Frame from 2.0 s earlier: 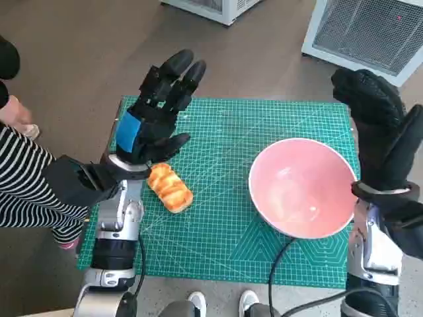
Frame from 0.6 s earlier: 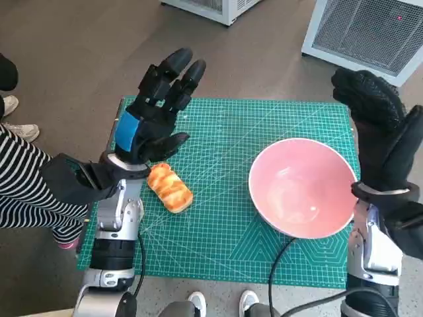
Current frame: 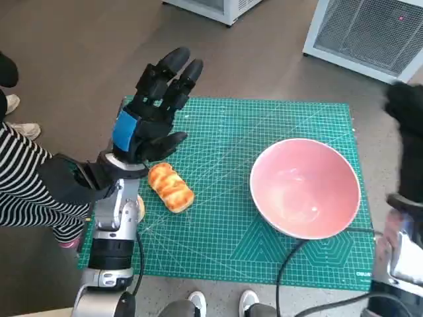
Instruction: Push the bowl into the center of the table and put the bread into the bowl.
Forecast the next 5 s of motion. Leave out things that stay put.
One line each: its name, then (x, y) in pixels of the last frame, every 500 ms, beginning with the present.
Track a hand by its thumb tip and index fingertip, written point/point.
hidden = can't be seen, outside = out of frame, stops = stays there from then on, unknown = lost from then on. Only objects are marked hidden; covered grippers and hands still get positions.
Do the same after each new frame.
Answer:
pink bowl: (303, 188) (303, 188) (303, 188) (297, 184) (292, 180) (275, 174) (256, 169) (240, 166) (234, 165) stops
left robot hand: (185, 135)/(187, 50) (185, 137)/(186, 51) (186, 137)/(187, 53) (182, 138)/(182, 53) (177, 139)/(177, 54) (174, 139)/(172, 55) (172, 140)/(168, 57) (170, 141)/(167, 59) (170, 143)/(166, 61) (171, 142)/(167, 61) (159, 152)/(173, 69)
right robot hand: (422, 125)/(411, 86) (422, 166)/(422, 129) (422, 175)/(403, 159) (396, 166)/(373, 152) (370, 156)/(344, 145) (350, 144)/(323, 134) (333, 130)/(305, 121) (317, 121)/(289, 114) (319, 113)/(290, 106) (351, 103)/(315, 85) (383, 106)/(333, 75)

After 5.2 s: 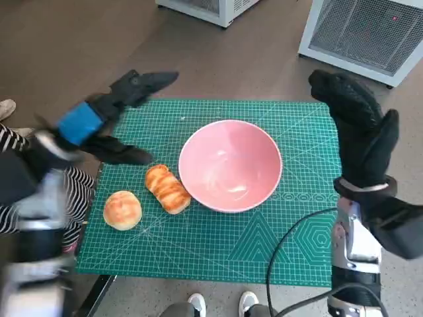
long striped bread roll: (170, 188) (170, 188) (170, 188) (170, 188) (170, 188) (170, 188) (170, 188) (170, 188) (170, 188) (172, 186) (164, 173)
left robot hand: (151, 159)/(177, 75) (130, 173)/(173, 106) (131, 192)/(182, 150) (134, 202)/(179, 169) (137, 202)/(179, 175) (140, 201)/(179, 178) (144, 197)/(181, 173) (149, 193)/(184, 172) (154, 191)/(185, 175) (157, 188)/(185, 174) (149, 174)/(179, 162)
right robot hand: (393, 112)/(337, 74) (397, 116)/(338, 79) (396, 117)/(339, 81) (398, 118)/(342, 83) (402, 121)/(346, 85) (404, 123)/(349, 87) (404, 123)/(349, 89) (404, 125)/(350, 90) (408, 128)/(354, 93) stops

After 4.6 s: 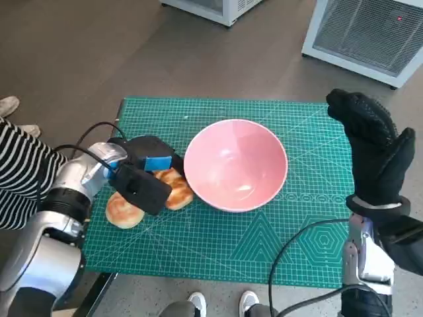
long striped bread roll: (172, 186) (162, 170) (167, 133) (210, 125) (242, 140) (246, 154) (230, 168) (226, 170) (231, 169) (235, 167) (237, 166)
left robot hand: (157, 187)/(184, 174) (146, 171)/(178, 158) (150, 141)/(185, 119) (192, 134)/(229, 110) (224, 146)/(261, 128) (231, 158)/(264, 143) (225, 163)/(269, 138) (189, 146)/(240, 98) (149, 163)/(198, 108) (109, 188)/(155, 132) (96, 208)/(142, 152)

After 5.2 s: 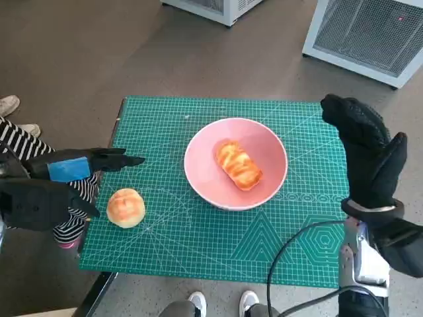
round bread bun: (124, 209) (124, 209) (129, 202) (127, 187) (151, 158) (183, 149) (208, 160) (229, 169) (217, 183) (216, 174) (216, 174)
left robot hand: (98, 215)/(144, 160) (112, 227)/(152, 191) (117, 220)/(153, 190) (113, 201)/(148, 178) (135, 171)/(171, 150) (168, 161)/(205, 141) (197, 170)/(232, 153) (220, 176)/(256, 160) (230, 166)/(271, 122) (235, 129)/(255, 49) (221, 118)/(231, 28)
right robot hand: (402, 134)/(349, 99) (403, 134)/(350, 99) (405, 135)/(351, 100) (407, 134)/(353, 99) (405, 130)/(352, 97) (406, 129)/(352, 96) (410, 131)/(356, 96) (414, 133)/(360, 96) (418, 127)/(362, 89) (422, 114)/(365, 75) (422, 95)/(366, 55)

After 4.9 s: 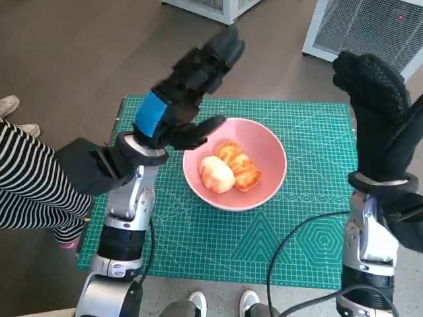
left robot hand: (224, 119)/(235, 29) (210, 116)/(217, 24) (201, 117)/(204, 28) (203, 123)/(207, 38) (204, 128)/(210, 44) (203, 130)/(210, 44) (202, 132)/(209, 44) (202, 130)/(210, 45) (196, 130)/(202, 46) (193, 133)/(196, 50) (192, 135)/(194, 52)
right robot hand: (422, 96)/(366, 56) (421, 90)/(364, 52) (418, 89)/(360, 53) (414, 98)/(360, 61) (409, 106)/(357, 68) (402, 110)/(352, 73) (396, 114)/(348, 78) (396, 114)/(346, 77) (387, 111)/(339, 76) (377, 106)/(330, 74) (371, 105)/(325, 74)

